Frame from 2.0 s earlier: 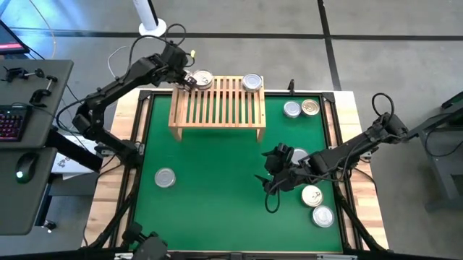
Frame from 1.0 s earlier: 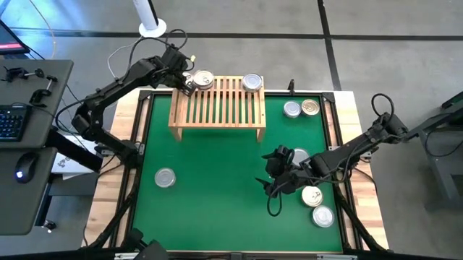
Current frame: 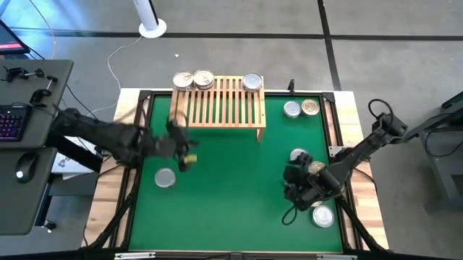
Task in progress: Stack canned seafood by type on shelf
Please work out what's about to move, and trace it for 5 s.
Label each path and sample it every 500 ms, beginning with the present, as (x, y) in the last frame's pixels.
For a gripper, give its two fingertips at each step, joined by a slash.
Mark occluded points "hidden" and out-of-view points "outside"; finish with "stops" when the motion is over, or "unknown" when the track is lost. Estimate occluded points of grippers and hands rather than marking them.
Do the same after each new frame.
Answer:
silver can: (299, 158) (297, 159) (276, 176) (265, 185) (262, 188) (255, 191) (253, 191) (251, 193) (235, 126) (232, 107) (232, 98)
robot's left gripper: (200, 144)/(200, 144) (216, 182)/(216, 182) (220, 185)/(220, 185) (228, 186)/(228, 186) (245, 186)/(245, 186) (246, 190)/(246, 190) (243, 188)/(243, 188) (223, 183)/(223, 183) (219, 186)/(219, 186) (224, 185)/(224, 185) (224, 183)/(224, 183)
robot's right gripper: (281, 181)/(288, 163) (287, 171)/(296, 155) (269, 181)/(274, 167) (275, 191)/(277, 173) (267, 199)/(268, 180) (253, 200)/(253, 182) (252, 201)/(253, 184) (251, 205)/(251, 187) (232, 135)/(238, 117) (227, 94)/(236, 81) (228, 94)/(238, 80)

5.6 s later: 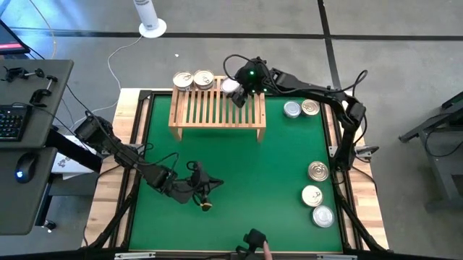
robot's left gripper: (224, 182)/(224, 182) (224, 181)/(224, 181) (228, 169)/(228, 169) (220, 147)/(220, 147) (206, 148)/(206, 148) (205, 149)/(205, 149) (205, 151)/(205, 151) (195, 162)/(195, 162) (186, 177)/(186, 177) (201, 171)/(201, 171) (212, 173)/(212, 173)
robot's right gripper: (228, 95)/(237, 81) (228, 93)/(237, 80) (232, 95)/(241, 82) (228, 96)/(235, 81) (231, 88)/(235, 83) (234, 81)/(237, 78) (235, 76)/(238, 73) (237, 99)/(239, 94) (256, 160)/(256, 156) (303, 175)/(304, 172) (306, 171)/(309, 169)

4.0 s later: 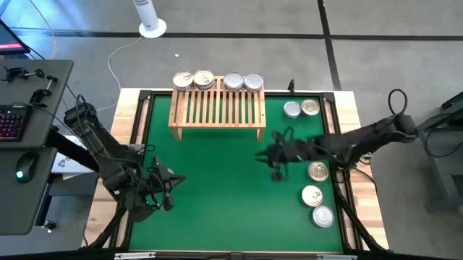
gold pull-tab can: (318, 171) hidden (318, 171) (318, 171) (318, 171) hidden (261, 188) (259, 188) (258, 188) (257, 188) (251, 192)
robot's left gripper: (186, 177)/(186, 177) (201, 171)/(201, 171) (212, 173)/(212, 173) (213, 173)/(213, 173) (213, 173)/(213, 173) (213, 175)/(213, 175) (213, 174)/(213, 174) (213, 174)/(213, 174) (224, 186)/(224, 186) (243, 191)/(243, 191) (243, 190)/(243, 190)
robot's right gripper: (256, 160)/(256, 156) (303, 175)/(304, 172) (306, 171)/(309, 169) (311, 165)/(312, 164) (293, 173)/(293, 173) (265, 178)/(266, 176) (266, 186)/(267, 181) (256, 187)/(257, 183) (273, 200)/(277, 185) (262, 198)/(264, 179) (250, 204)/(250, 185)

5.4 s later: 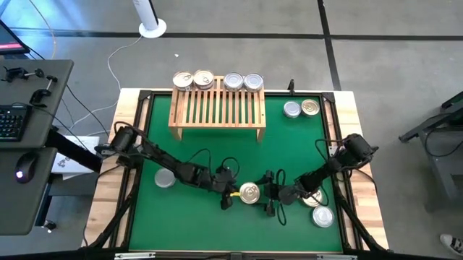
gold pull-tab can: (249, 193) (251, 204) (251, 207) (251, 207) (254, 205) (256, 205) (265, 208) (271, 192) (267, 188) (259, 187) (257, 186)
robot's left gripper: (240, 187)/(240, 187) (213, 183)/(213, 183) (211, 190)/(211, 190) (225, 191)/(225, 191) (239, 196)/(239, 196) (248, 202)/(248, 202) (264, 212)/(264, 212) (268, 197)/(268, 197) (271, 191)/(271, 191) (270, 189)/(270, 189) (243, 184)/(243, 184)
robot's right gripper: (250, 204)/(250, 186) (250, 209)/(249, 191) (253, 204)/(250, 188) (244, 213)/(240, 197) (261, 209)/(260, 193) (264, 213)/(268, 199) (272, 216)/(275, 202) (276, 209)/(279, 194) (274, 207)/(276, 192) (268, 207)/(270, 193) (268, 196)/(272, 184)

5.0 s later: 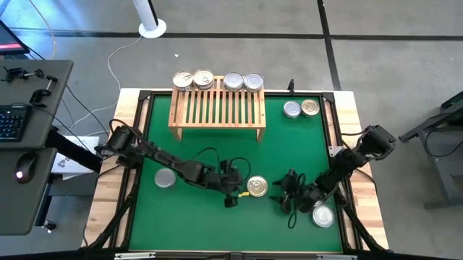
gold pull-tab can: (257, 186) (255, 188) (251, 191) (244, 196) (239, 198) (233, 198) (228, 199) (228, 198) (227, 193) stops
robot's left gripper: (243, 184)/(243, 184) (244, 185)/(244, 185) (244, 186)/(244, 186) (241, 182)/(241, 182) (223, 192)/(223, 192) (228, 192)/(228, 192) (234, 189)/(234, 189) (214, 203)/(214, 203) (227, 197)/(227, 197) (224, 197)/(224, 197) (214, 194)/(214, 194)
robot's right gripper: (268, 196)/(272, 184) (264, 195)/(264, 179) (257, 201)/(255, 183) (244, 208)/(242, 189) (243, 206)/(241, 188) (238, 208)/(236, 189) (233, 208)/(230, 189) (233, 207)/(231, 188) (231, 204)/(230, 185) (234, 202)/(233, 185) (237, 200)/(236, 186)

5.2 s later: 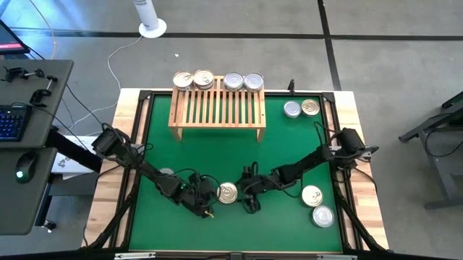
robot's left gripper: (214, 194)/(214, 194) (216, 194)/(216, 194) (222, 190)/(222, 190) (221, 190)/(221, 190) (225, 190)/(225, 190) (228, 189)/(228, 189) (216, 187)/(216, 187) (217, 194)/(217, 194) (221, 196)/(221, 196) (223, 189)/(223, 189) (206, 187)/(206, 187)
robot's right gripper: (236, 200)/(234, 185) (232, 201)/(227, 182) (229, 201)/(225, 182) (243, 195)/(244, 176) (238, 202)/(237, 183) (234, 203)/(233, 184) (235, 202)/(233, 186) (234, 202)/(232, 188) (231, 208)/(227, 190) (231, 205)/(227, 188) (229, 203)/(227, 186)

